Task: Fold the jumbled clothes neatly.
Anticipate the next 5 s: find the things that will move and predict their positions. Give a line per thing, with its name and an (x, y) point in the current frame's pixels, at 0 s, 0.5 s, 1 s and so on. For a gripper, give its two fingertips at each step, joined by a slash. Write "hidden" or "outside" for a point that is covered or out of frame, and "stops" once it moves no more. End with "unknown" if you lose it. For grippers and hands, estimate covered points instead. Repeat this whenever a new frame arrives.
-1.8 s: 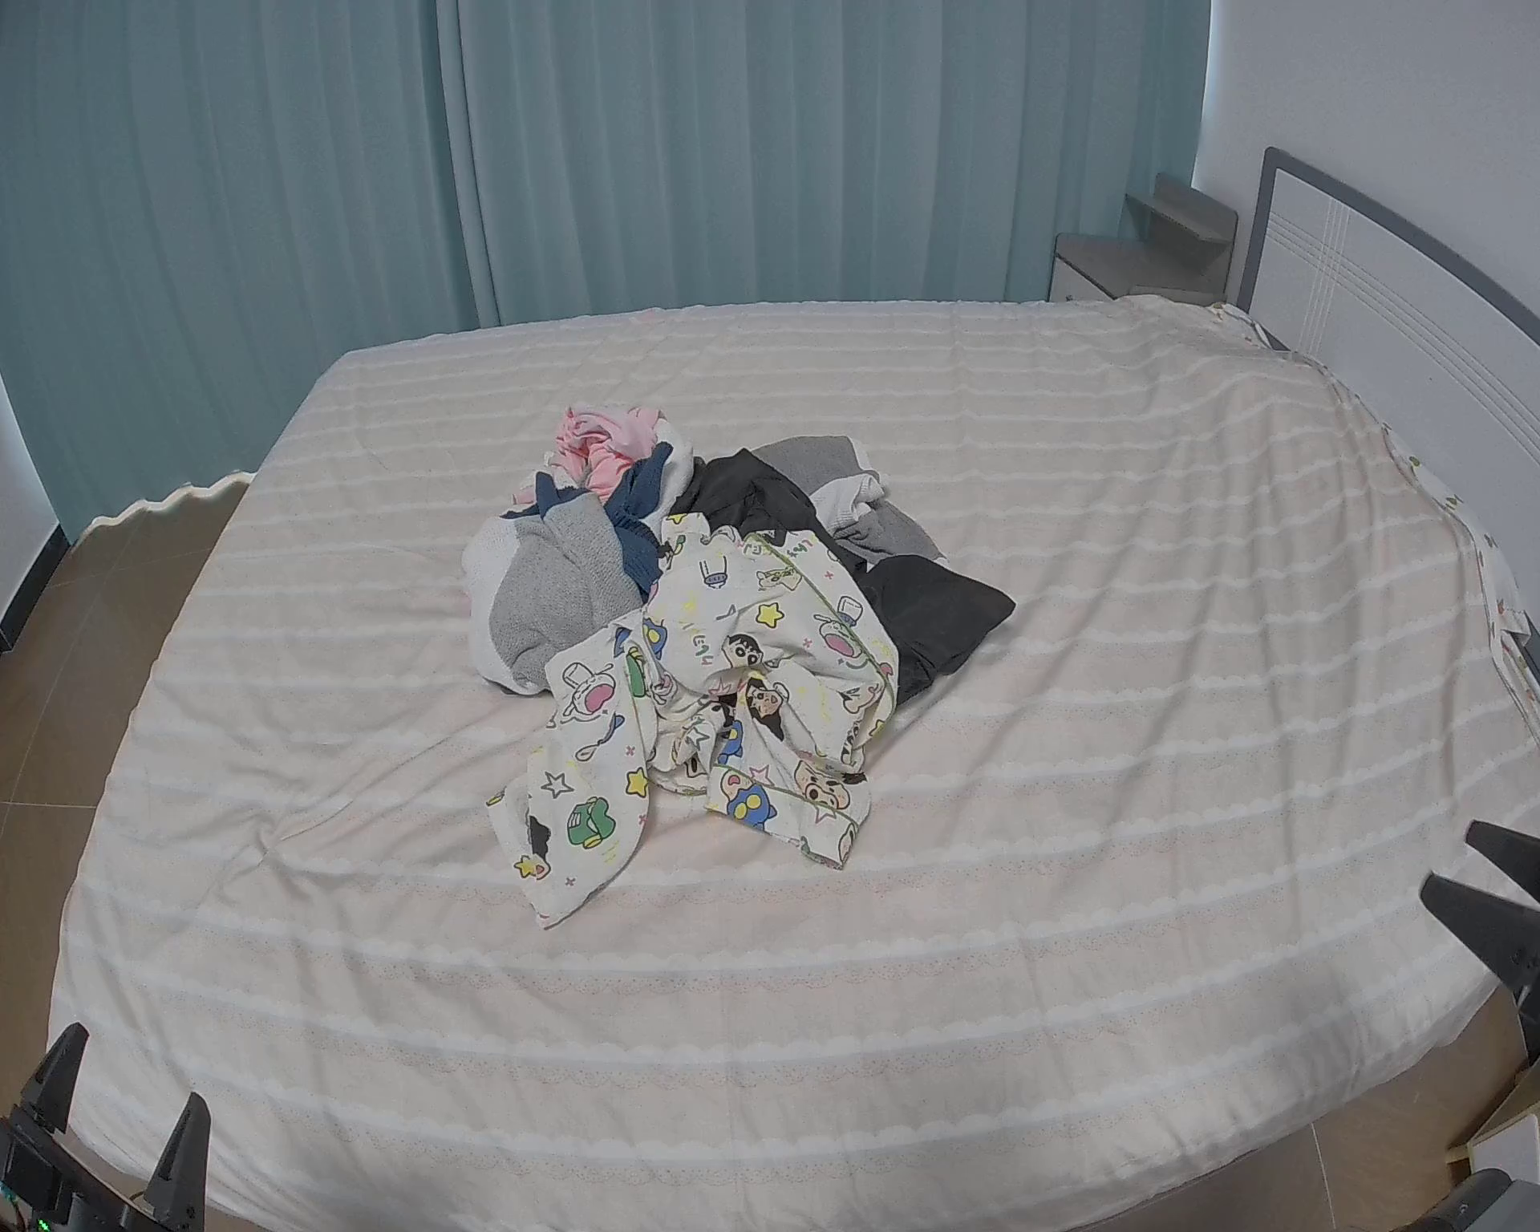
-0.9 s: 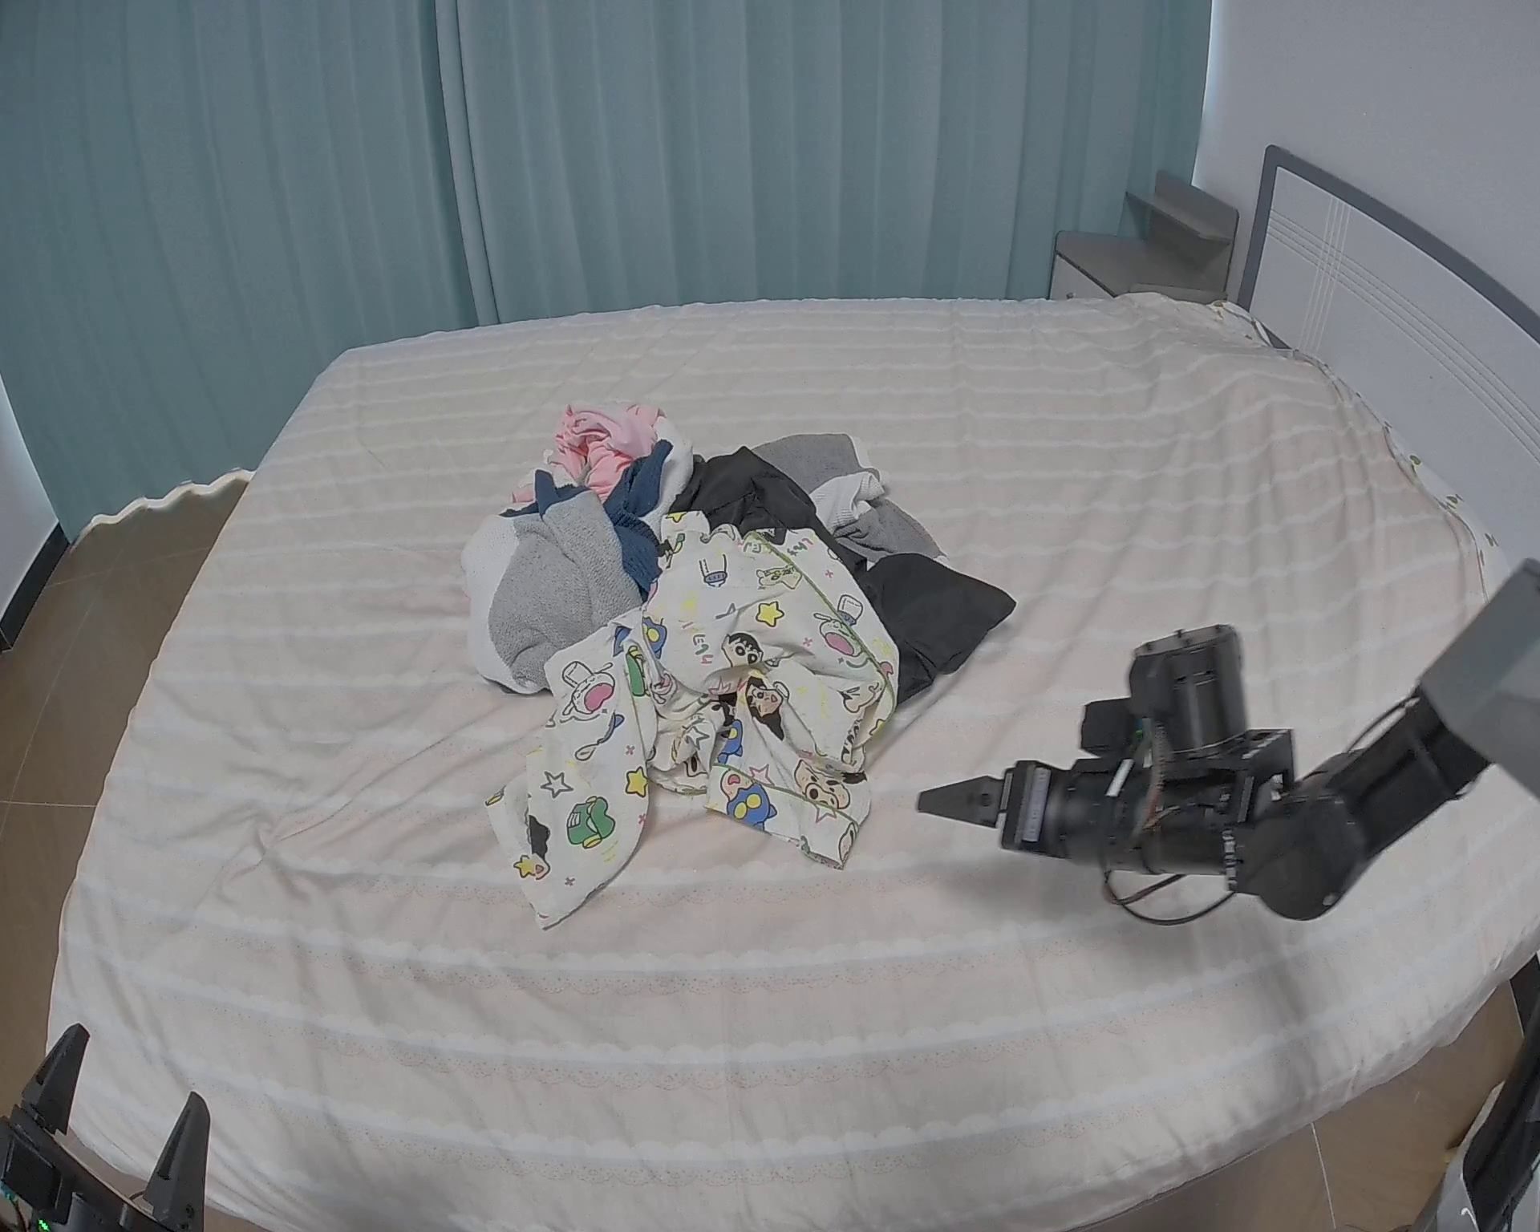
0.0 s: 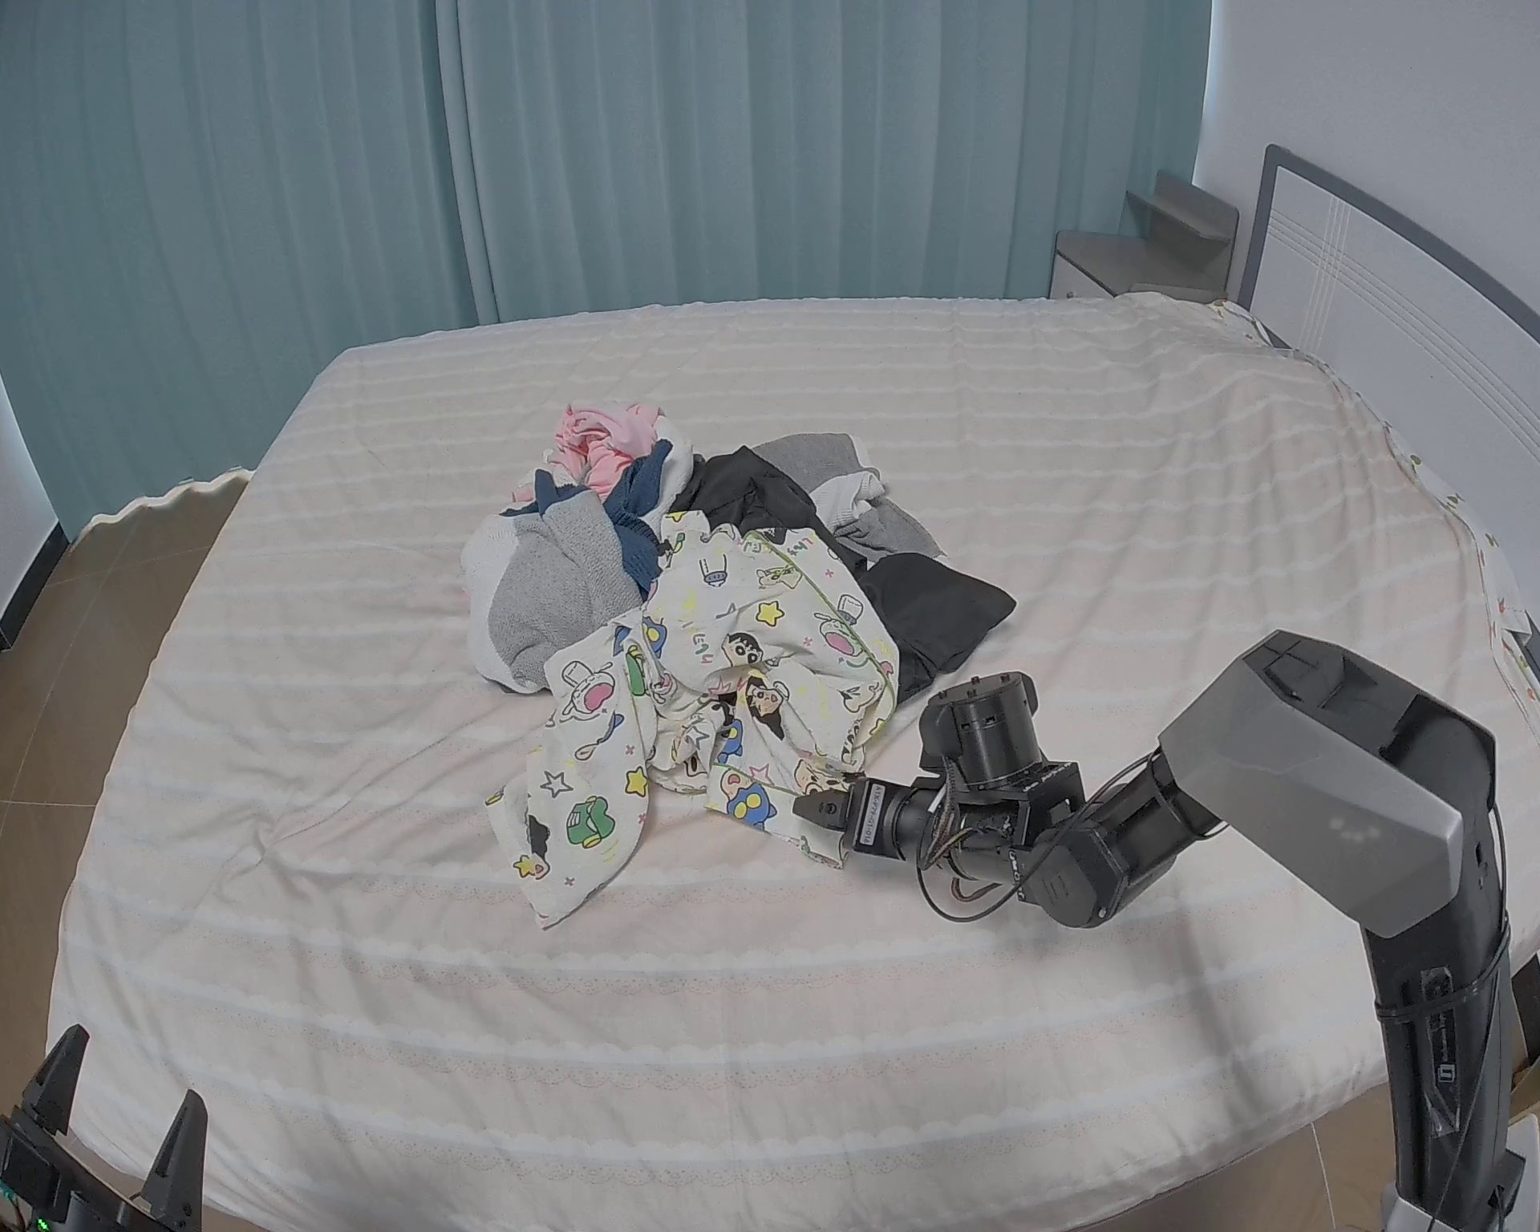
white cartoon-print pajama shirt: (715, 700) (715, 700) (721, 708) (727, 716) (738, 727) (772, 751) (806, 775) (837, 751) (852, 717) stops
robot's left gripper: (82, 1038)/(189, 1102) (80, 1038)/(186, 1099) (80, 1038)/(185, 1099) (80, 1037)/(186, 1099) (73, 1027)/(185, 1100) (89, 911)/(210, 1045) (351, 936)/(450, 1076) (549, 889)/(642, 1005) (632, 988)/(735, 1073) (695, 973)/(821, 1026) (698, 920)/(830, 944)
robot's right gripper: (799, 793)/(894, 815) (775, 772)/(870, 795) (772, 764)/(849, 783) (831, 819)/(836, 820) (886, 863)/(891, 864) (917, 760)/(923, 761) (947, 635)/(951, 637) (924, 545)/(928, 549) (894, 474)/(898, 479) (895, 455)/(900, 461) (893, 448)/(898, 454)

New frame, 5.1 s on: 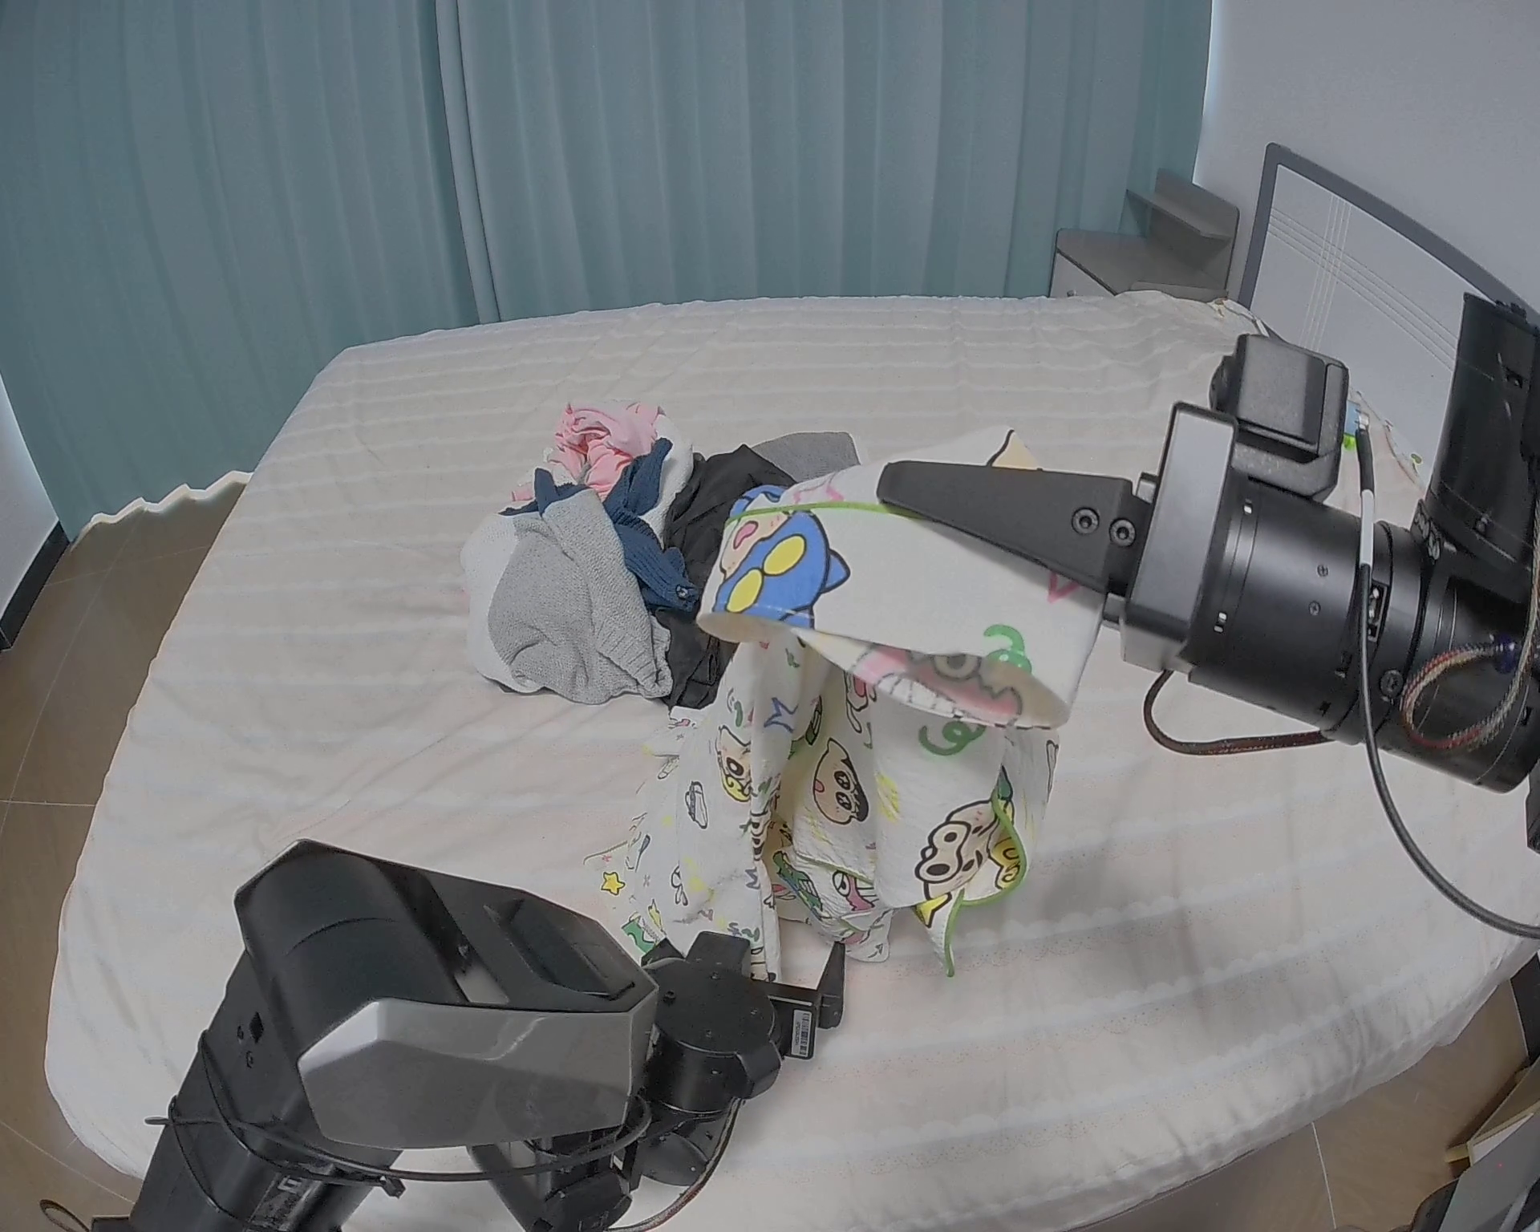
white cartoon-print pajama shirt: (852, 707) (897, 719) (944, 730) (931, 701) (855, 630) (835, 607) (821, 628) (801, 650) (787, 634) (775, 636) (769, 636)
robot's left gripper: (697, 917)/(829, 937) (721, 907)/(727, 907) (627, 825)/(633, 824) (444, 588)/(451, 588) (243, 347)/(249, 344) (184, 333)/(190, 329) (177, 377)/(183, 374) (153, 372)/(158, 369) (122, 369)/(128, 366) (98, 372)/(103, 369) (78, 383)/(83, 380)
robot's right gripper: (895, 446)/(900, 452) (970, 450)/(974, 456) (1159, 496)/(1161, 500) (1289, 472)/(1290, 476) (1416, 385)/(1415, 388) (1447, 381)/(1445, 384) (1448, 383)/(1446, 386) (1446, 387)/(1444, 390) (1443, 389)/(1441, 392) (1425, 386)/(1424, 389) (1414, 385)/(1413, 388)

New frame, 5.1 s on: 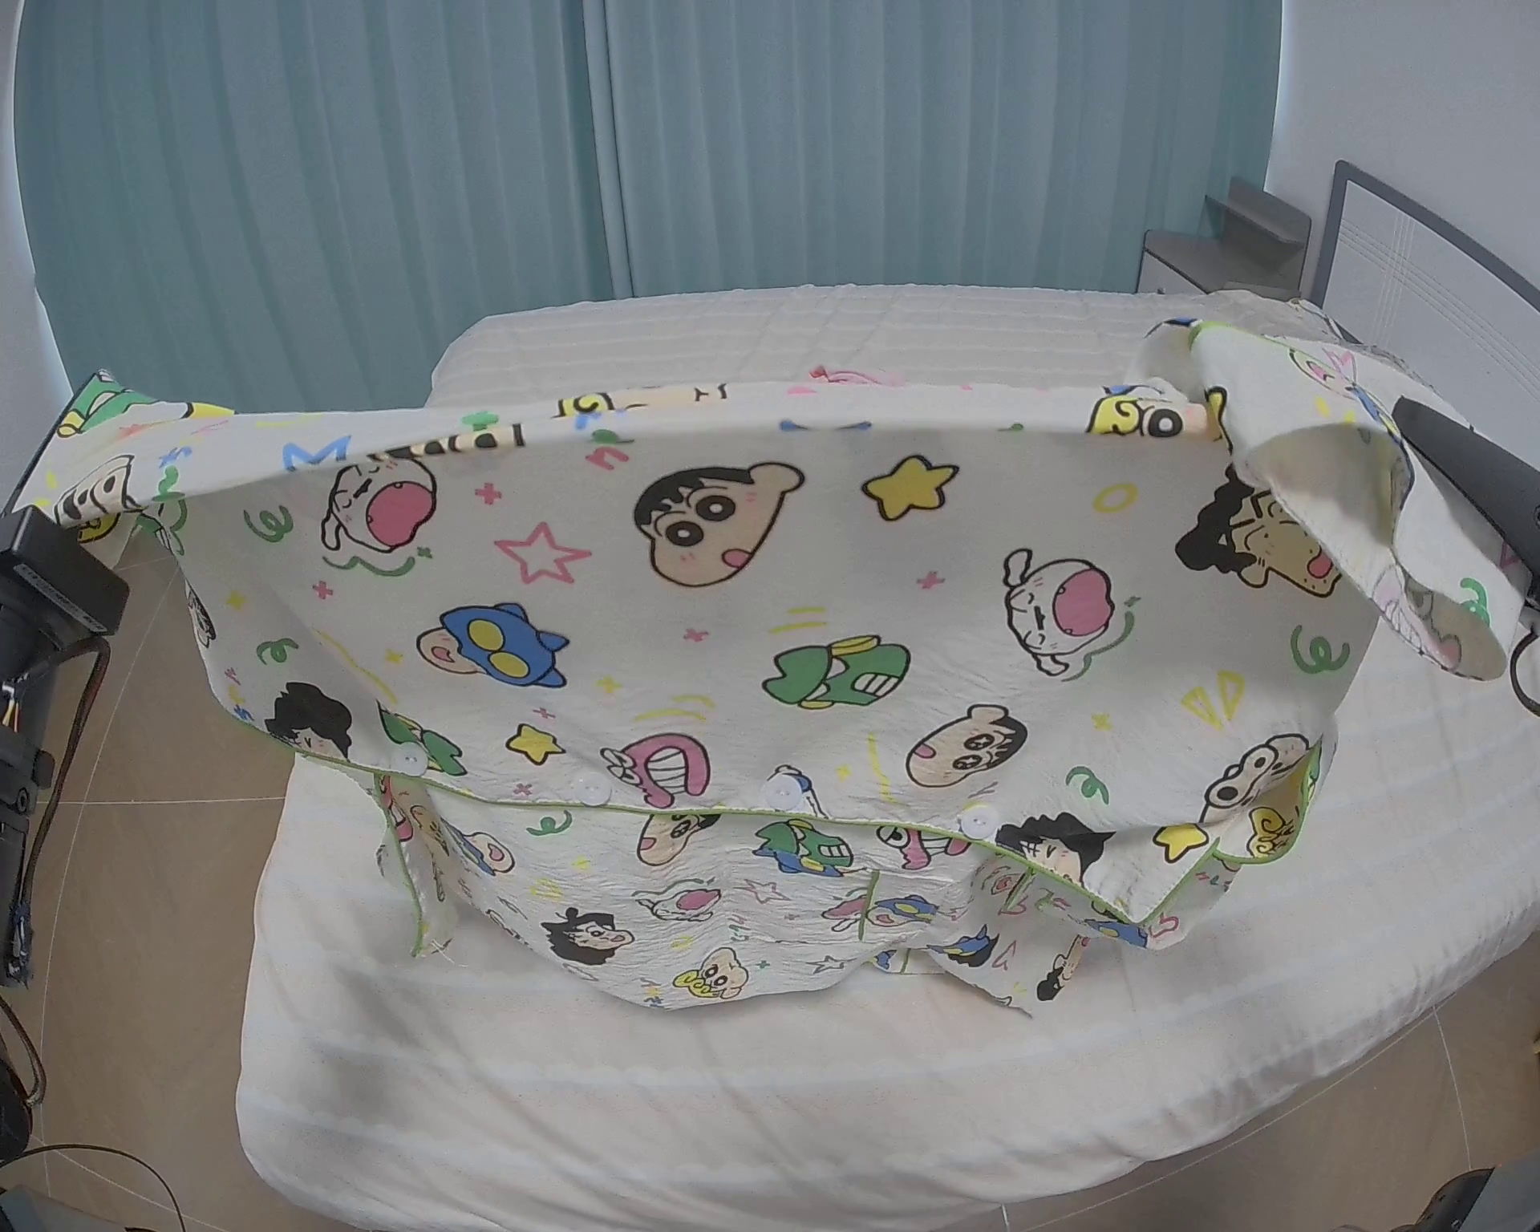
white cartoon-print pajama shirt: (768, 635) (769, 639) (770, 642) (763, 676) (734, 756) (763, 823) (747, 861) (736, 904) (728, 945) (723, 960) (719, 957)
robot's left gripper: (76, 393)/(80, 390) (46, 410)/(50, 407) (29, 431)/(33, 428) (15, 461)/(19, 459) (31, 503)/(35, 501) (138, 607)/(143, 606) (209, 591)/(215, 590) (292, 619)/(298, 619) (370, 625)/(375, 625) (414, 664)/(418, 663) (432, 675)/(436, 675)
robot's right gripper: (1415, 385)/(1414, 388) (1419, 384)/(1418, 388) (1457, 378)/(1455, 381) (1506, 357)/(1502, 360) (1453, 407)/(1450, 409) (1318, 543)/(1318, 544) (1222, 523)/(1225, 525) (1110, 544)/(1115, 545) (1027, 613)/(1032, 614) (982, 653)/(986, 654) (966, 663)/(970, 664)

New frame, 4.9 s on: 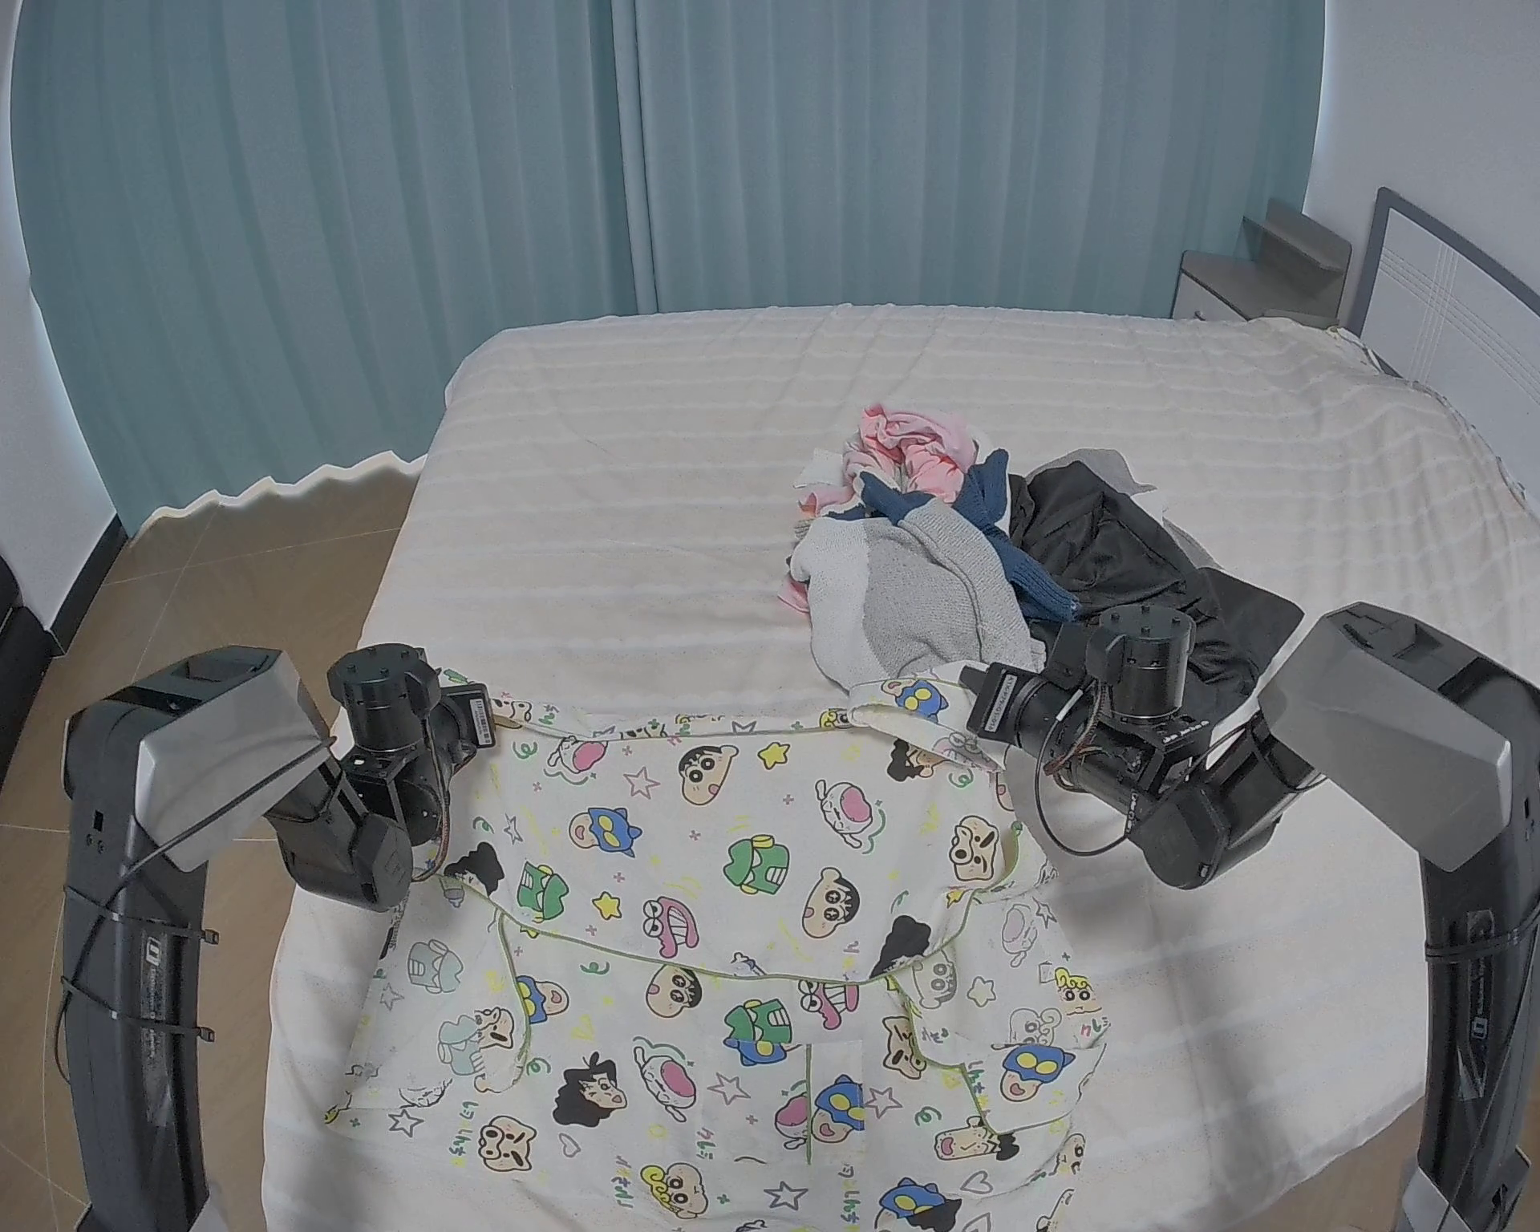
robot's left gripper: (431, 674)/(435, 674) (434, 691)/(441, 690) (359, 650)/(447, 627) (311, 689)/(401, 670) (307, 739)/(396, 716) (297, 782)/(386, 756) (316, 822)/(405, 799) (377, 868)/(471, 855) (425, 949)/(531, 977) (435, 947)/(541, 984) (479, 961)/(484, 963)
robot's right gripper: (966, 663)/(970, 664) (942, 671)/(963, 679) (953, 607)/(1017, 667) (832, 655)/(910, 720) (837, 673)/(916, 735) (869, 571)/(941, 638) (927, 581)/(935, 588) (1000, 694)/(1004, 697) (1145, 757)/(1149, 759) (1179, 745)/(1183, 748) (1180, 758)/(1184, 761)

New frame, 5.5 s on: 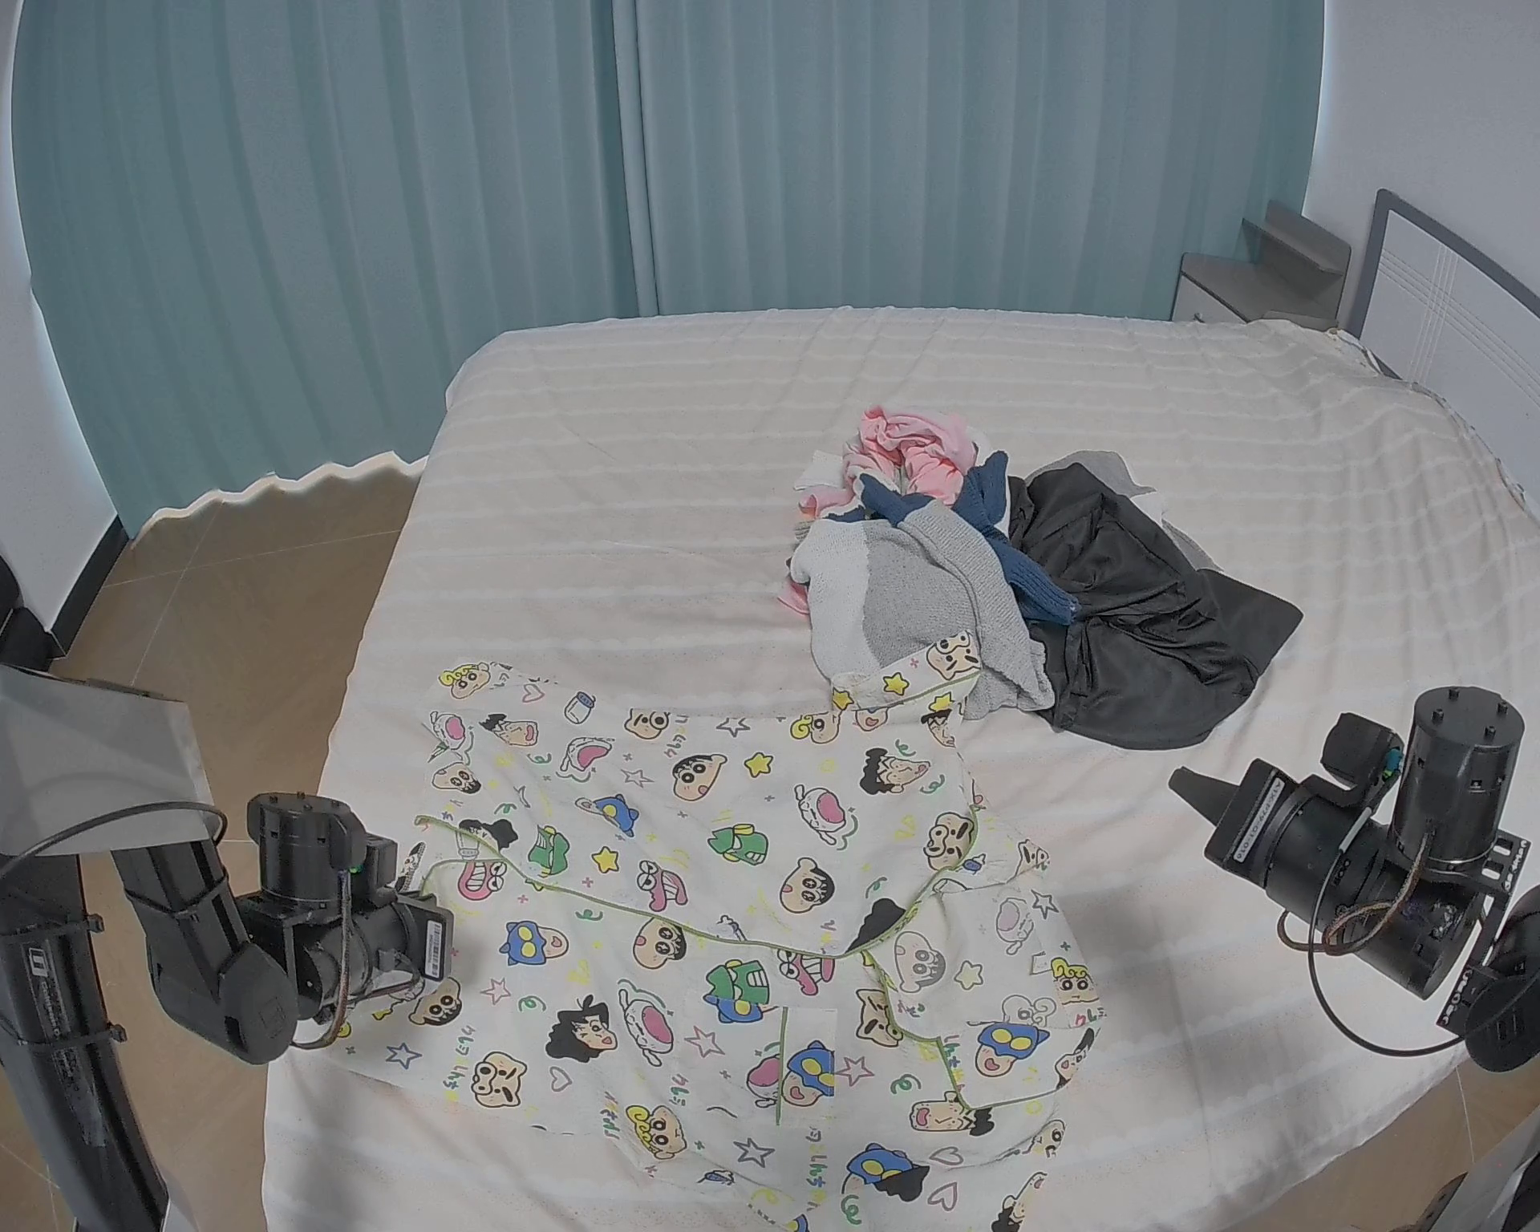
robot's left gripper: (423, 897)/(428, 898) (389, 853)/(393, 854) (366, 854)/(371, 855) (330, 853)/(388, 860) (284, 873)/(371, 874) (288, 1052)/(371, 1033) (298, 1081)/(374, 1043) (311, 1058)/(388, 1015) (340, 1046)/(388, 1019) (364, 1056)/(368, 1054) (359, 1065)/(363, 1064)
robot's right gripper: (1179, 764)/(1183, 766) (1175, 772)/(1179, 774) (1171, 779)/(1175, 781) (1162, 792)/(1166, 794) (1138, 817)/(1155, 825) (1104, 928)/(1184, 949) (1091, 974)/(1170, 997) (1090, 951)/(1166, 977) (1092, 963)/(1168, 986) (1012, 1098)/(1107, 1098) (964, 1187)/(1068, 1169)

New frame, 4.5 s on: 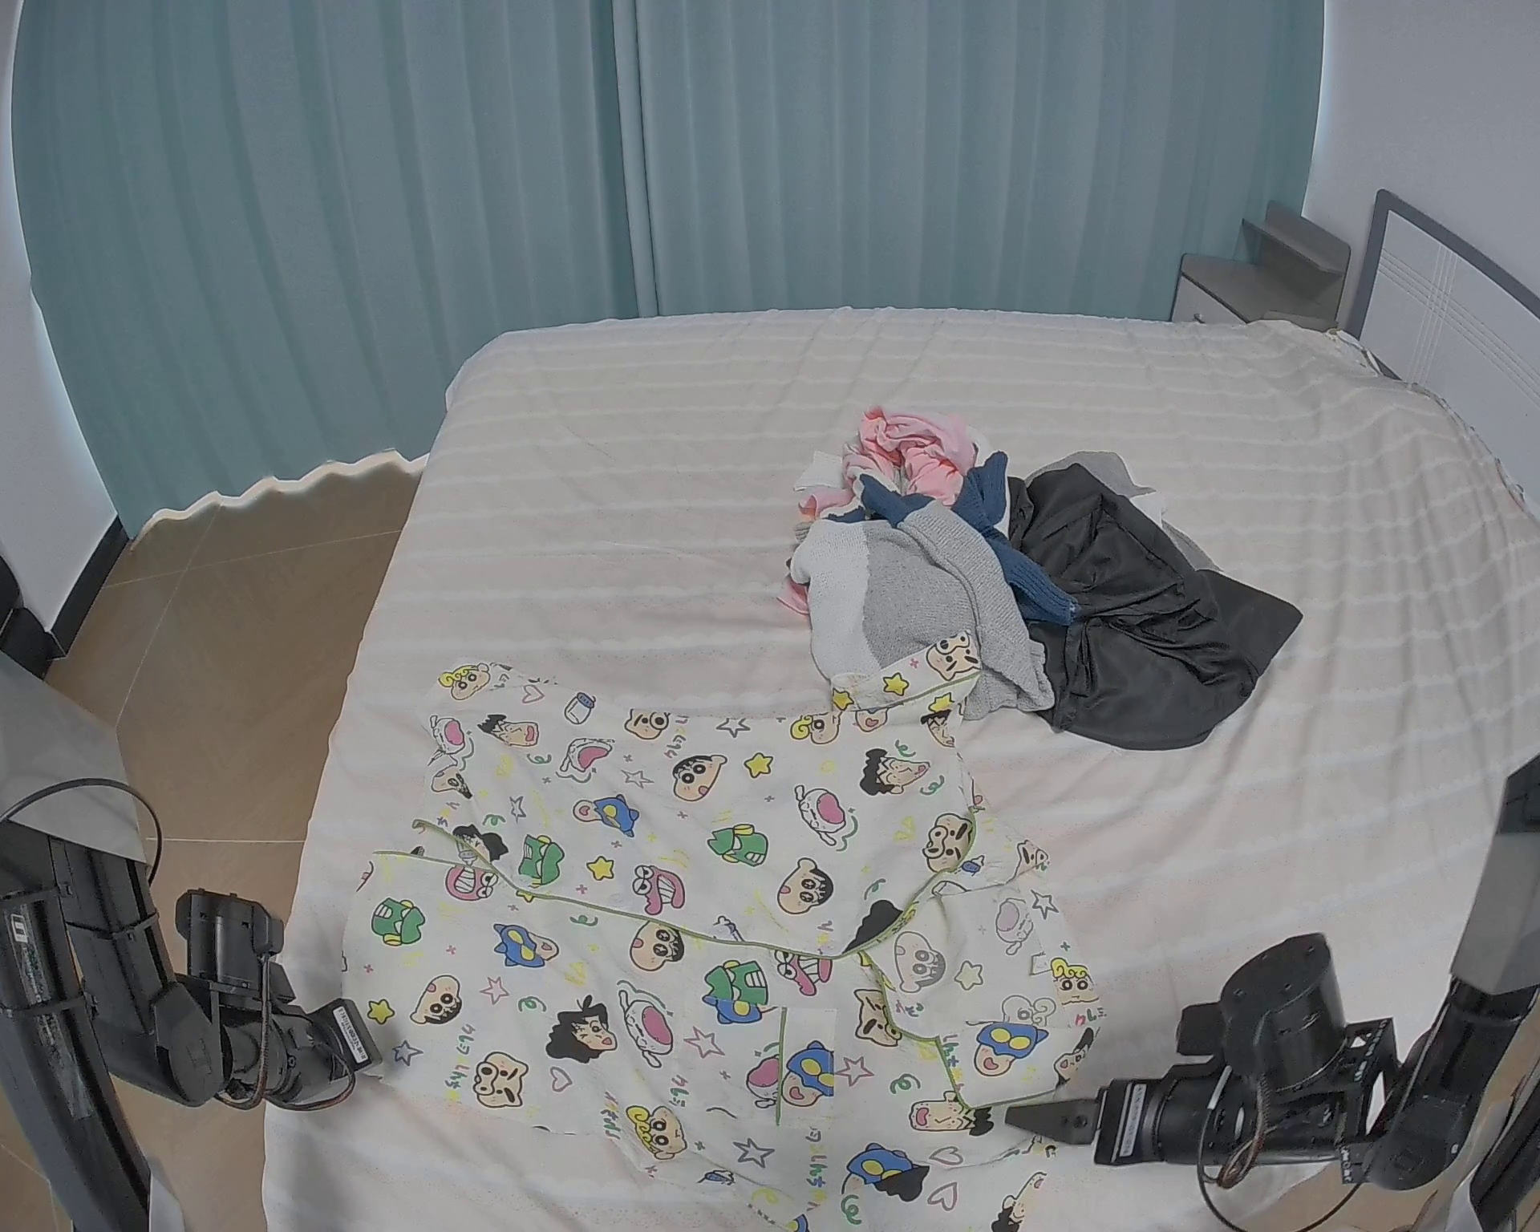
white cartoon-print pajama shirt: (717, 929) (715, 931) (715, 931) (715, 931) (715, 931) (715, 931) (715, 931) (711, 943) (706, 961) (702, 975) (700, 979)
robot's left gripper: (364, 1056)/(368, 1054) (359, 1065)/(363, 1064) (358, 1067)/(362, 1065) (358, 1066)/(361, 1064) (358, 1064)/(361, 1062) (357, 1063)/(361, 1061) (356, 1065)/(360, 1063) (348, 1111)/(352, 1110) (334, 1154)/(338, 1153) (323, 1189)/(328, 1189) (307, 1191)/(343, 1186)
robot's right gripper: (1012, 1098)/(1107, 1098) (964, 1187)/(1068, 1169) (932, 1198)/(1038, 1167) (944, 1200)/(1047, 1161) (938, 1212)/(1035, 1167) (985, 1185)/(997, 1180) (996, 1185)/(1000, 1183) (1026, 1209)/(1029, 1207) (1043, 1222)/(1047, 1220) outside outside/(1075, 1226)

